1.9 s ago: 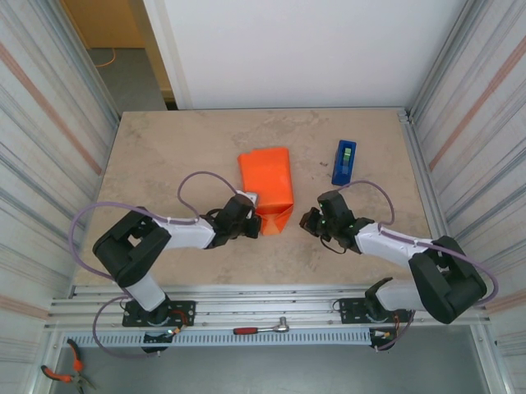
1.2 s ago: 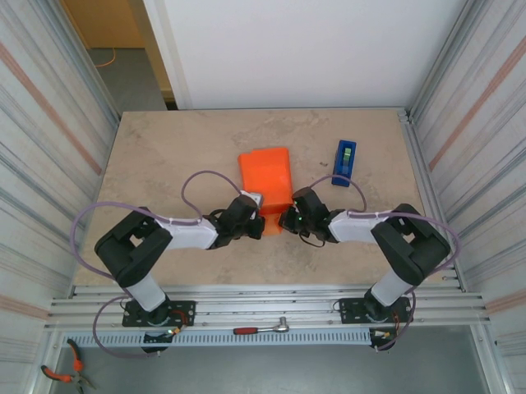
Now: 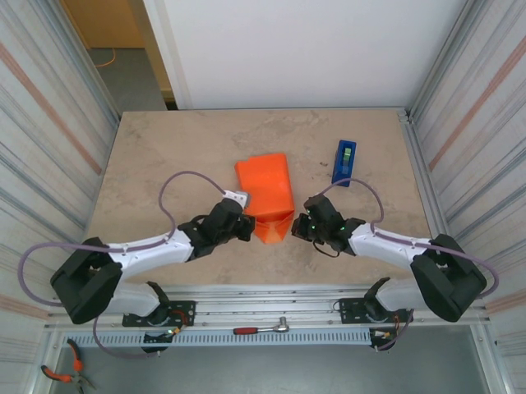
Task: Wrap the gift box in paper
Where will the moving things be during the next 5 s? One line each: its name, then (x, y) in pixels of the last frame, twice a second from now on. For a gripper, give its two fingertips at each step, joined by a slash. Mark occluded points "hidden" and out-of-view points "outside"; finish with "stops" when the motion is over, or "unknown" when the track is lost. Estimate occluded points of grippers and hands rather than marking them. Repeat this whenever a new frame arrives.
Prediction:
robot's left gripper: (250, 219)/(253, 220) (246, 225)/(246, 225) (259, 227)/(260, 227) (263, 226)/(263, 226) (265, 229)/(265, 229) (266, 229)/(266, 230) (265, 237)/(266, 237) (247, 222)/(265, 228) (226, 215)/(250, 223) (229, 219)/(253, 227) (232, 217)/(255, 224)
robot's right gripper: (294, 226)/(294, 227) (290, 225)/(290, 225) (283, 224)/(283, 224) (279, 223)/(280, 223) (279, 224)/(279, 224) (279, 224)/(279, 224) (279, 225)/(279, 225) (284, 222)/(284, 222) (292, 220)/(302, 224) (291, 224)/(304, 228) (289, 223)/(302, 227)

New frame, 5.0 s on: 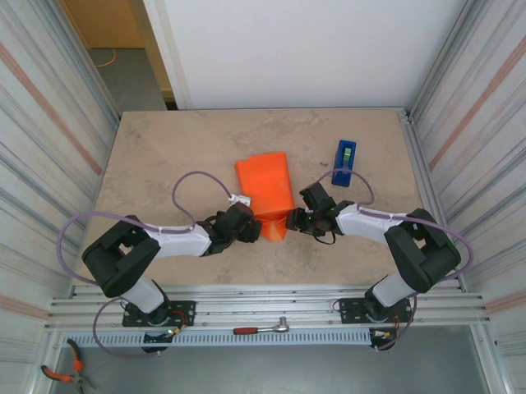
robot's left gripper: (232, 217)/(255, 224) (223, 209)/(251, 214) (213, 210)/(242, 215) (210, 210)/(239, 213) (211, 212)/(239, 213) (211, 212)/(239, 214) (211, 213)/(239, 214) (211, 213)/(240, 214) (211, 214)/(239, 215) (210, 215)/(238, 216) (220, 222)/(242, 225)
robot's right gripper: (289, 223)/(302, 226) (290, 226)/(302, 230) (289, 230)/(298, 233) (280, 232)/(288, 235) (279, 234)/(287, 237) (279, 236)/(285, 238) (280, 236)/(285, 237) (280, 236)/(285, 238) (279, 236)/(285, 238) (283, 237)/(284, 237) (282, 233)/(283, 233)

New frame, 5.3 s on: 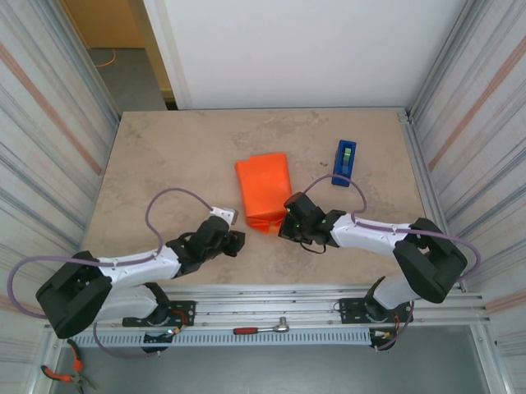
robot's left gripper: (235, 232)/(243, 235) (257, 248)/(260, 249) (275, 244)/(277, 245) (273, 232)/(274, 232) (271, 223)/(272, 223) (270, 222)/(271, 223) (246, 198)/(263, 204) (248, 186)/(267, 206) (252, 190)/(265, 215) stops
robot's right gripper: (283, 230)/(283, 230) (281, 227)/(282, 227) (281, 227)/(281, 227) (280, 220)/(286, 223) (294, 232)/(294, 232) (275, 228)/(276, 228) (274, 219)/(275, 219) (274, 217)/(274, 217) (273, 215)/(273, 216) stops

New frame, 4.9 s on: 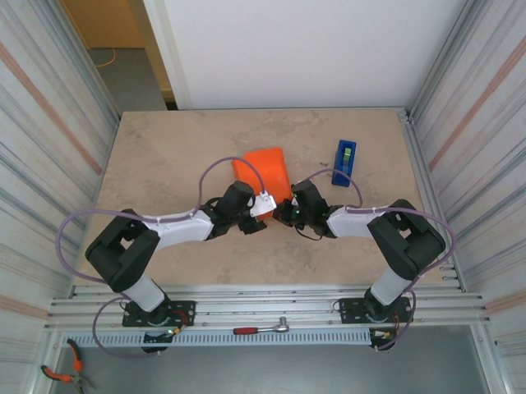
robot's right gripper: (274, 212)/(274, 213) (273, 213)/(274, 213) (282, 207)/(282, 207) (308, 199)/(308, 199) (281, 220)/(281, 221) (274, 211)/(274, 211) (274, 211)/(274, 211) (274, 211)/(274, 211) (274, 211)/(274, 211) (274, 210)/(274, 211) (284, 203)/(285, 203)

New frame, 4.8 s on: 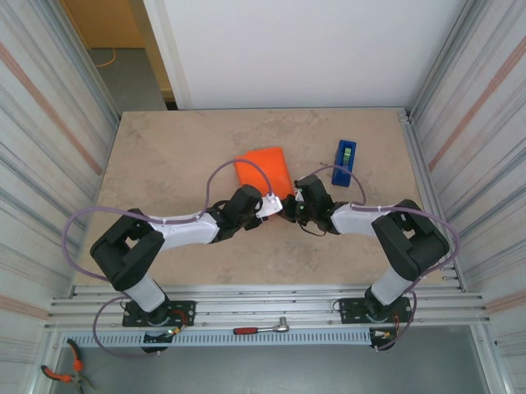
robot's right gripper: (276, 208)/(276, 209) (322, 184)/(327, 189) (352, 161)/(358, 172) (349, 162)/(353, 170) (348, 160)/(351, 167) (346, 161)/(348, 167) (346, 162)/(347, 166) (347, 165)/(347, 165) (348, 164)/(348, 164) (348, 164)/(348, 165) (343, 180)/(343, 180)

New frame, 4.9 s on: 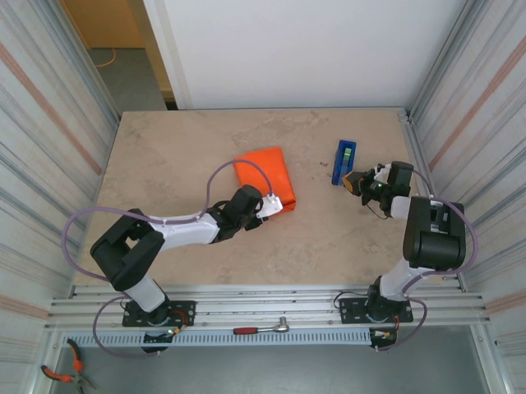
piece of clear tape: (343, 175) (342, 179) (339, 183) (336, 185) (328, 185) (309, 193) (293, 204) (286, 209) (283, 210) (282, 210) hidden
robot's right gripper: (343, 177)/(343, 178) (343, 183)/(343, 183) (340, 181)/(340, 181) (336, 186)/(336, 186) (329, 182)/(329, 182) (310, 201)/(310, 201) (295, 210)/(295, 210) (284, 213)/(284, 213) (280, 212)/(280, 212) stops

